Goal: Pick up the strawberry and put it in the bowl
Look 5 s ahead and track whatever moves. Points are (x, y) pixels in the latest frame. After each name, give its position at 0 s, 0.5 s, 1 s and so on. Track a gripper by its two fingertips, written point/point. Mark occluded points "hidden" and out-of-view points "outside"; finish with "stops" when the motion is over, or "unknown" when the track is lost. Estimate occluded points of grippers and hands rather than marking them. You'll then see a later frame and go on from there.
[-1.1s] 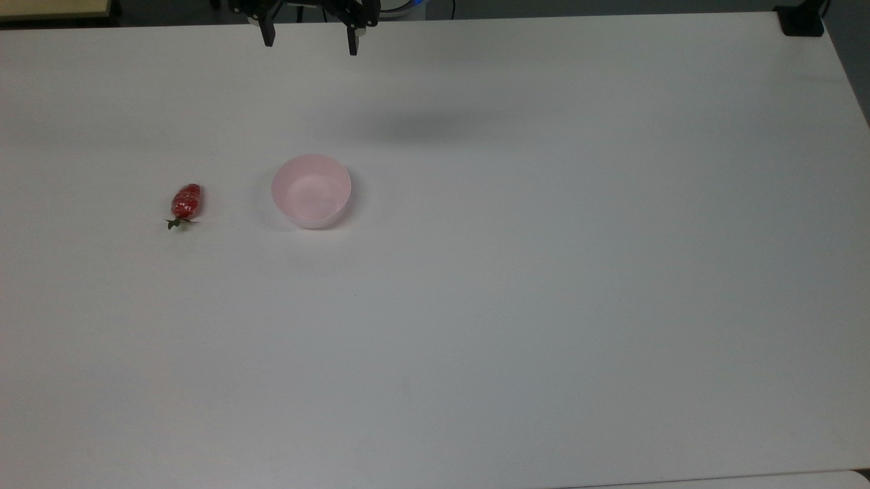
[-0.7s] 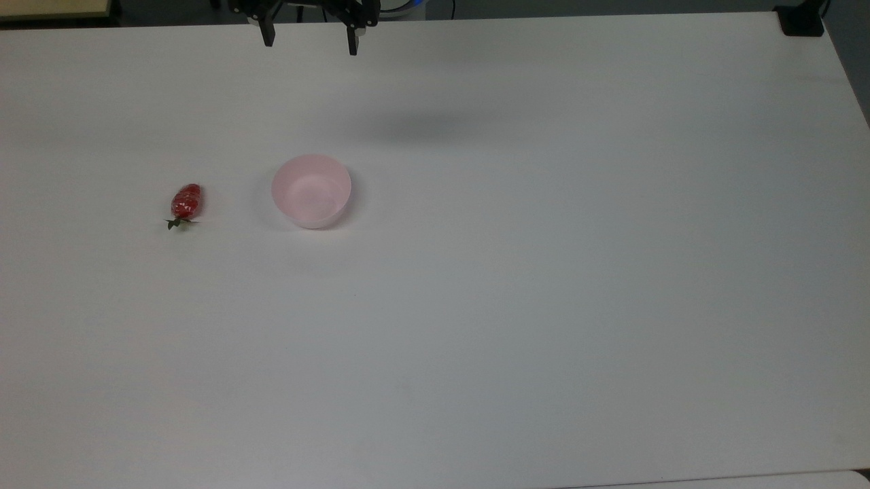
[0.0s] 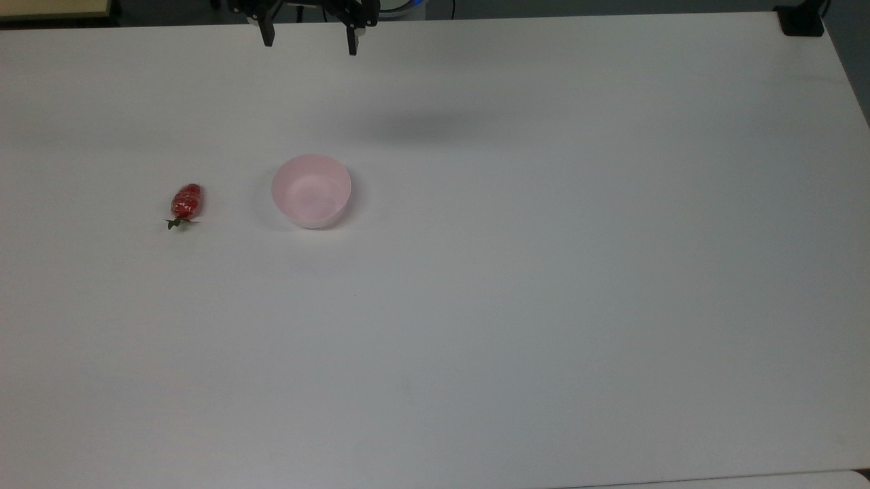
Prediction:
red strawberry: (186, 205) (186, 205) (186, 205) (186, 205) (186, 205) (180, 206) (190, 208) (240, 194) (300, 186) (321, 196) (317, 198)
gripper: (273, 39)/(350, 46) (238, 47)/(314, 45) (140, 114)/(210, 117) (140, 184)/(201, 190) (155, 194)/(209, 199) (168, 202)/(202, 207) (176, 207)/(203, 210) (226, 182)/(256, 183) (287, 182)/(315, 182) (291, 185)/(337, 186) (253, 115)/(322, 125)

